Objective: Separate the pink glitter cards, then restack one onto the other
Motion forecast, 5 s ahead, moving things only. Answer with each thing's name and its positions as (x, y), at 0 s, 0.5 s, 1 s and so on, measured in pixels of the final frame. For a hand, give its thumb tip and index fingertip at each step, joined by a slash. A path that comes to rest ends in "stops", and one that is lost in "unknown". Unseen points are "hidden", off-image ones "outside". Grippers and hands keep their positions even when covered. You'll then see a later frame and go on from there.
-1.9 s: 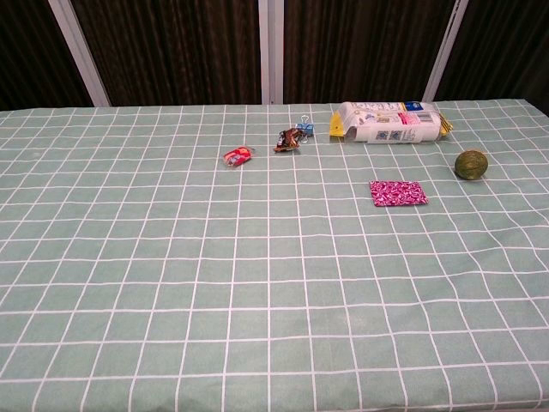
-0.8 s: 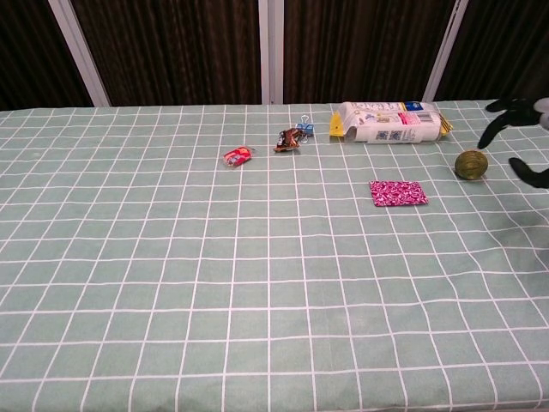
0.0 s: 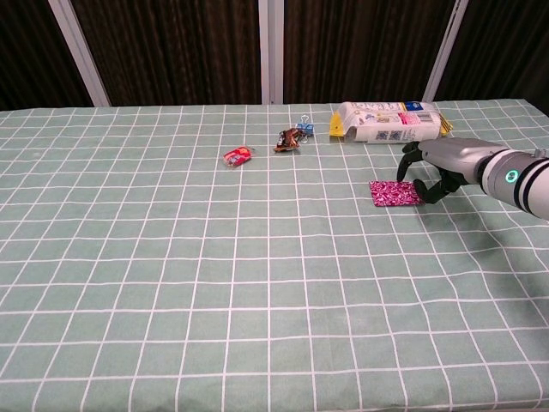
pink patterned card: (398, 193) (401, 202) (414, 229) (421, 241) stops
pink patterned card: (398, 193) (399, 197) (404, 204) (403, 203) (403, 203) (403, 203) (412, 203) (420, 203) (423, 203) (440, 197) (450, 194)
silver and black robot hand: (417, 182)/(400, 180) (417, 197)/(398, 194) (434, 225)/(410, 221) (437, 208)/(414, 204) (418, 188)/(400, 185) (389, 206)/(370, 203) (404, 208)/(384, 207) (434, 203)/(414, 201) (419, 210)/(398, 209) (435, 209)/(414, 207) (441, 205)/(420, 197)

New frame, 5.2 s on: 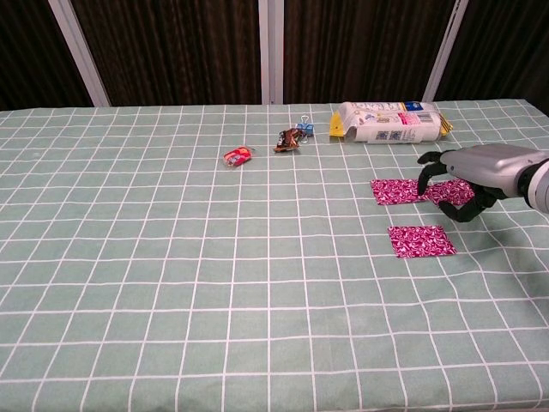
pink patterned card: (399, 191) (399, 191) (399, 191) (399, 190) (399, 188) (418, 211) (424, 228) (418, 233) (421, 240) stops
silver and black robot hand: (442, 203)/(420, 193) (420, 204)/(400, 174) (409, 204)/(390, 174) (408, 204)/(391, 176) (410, 199)/(394, 174) (430, 225)/(414, 197) (436, 245)/(419, 214) (432, 250)/(412, 217) (435, 244)/(415, 208) (447, 201)/(429, 164) (448, 200)/(430, 166)

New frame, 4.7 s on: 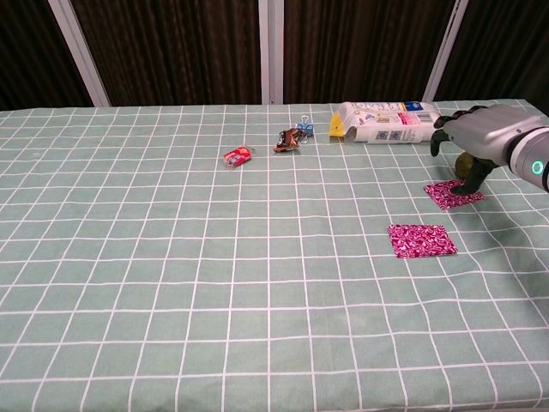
pink patterned card: (453, 193) (453, 193) (453, 193) (455, 195) (445, 191) (439, 209) (425, 226) (418, 234) (418, 238) stops
silver and black robot hand: (452, 190)/(434, 154) (445, 207)/(427, 173) (453, 211)/(435, 178) (458, 211)/(437, 183) (450, 206)/(429, 178) (442, 222)/(426, 192) (429, 239)/(413, 209) (421, 249)/(405, 218) (422, 243)/(405, 209) (425, 235)/(407, 198) outside

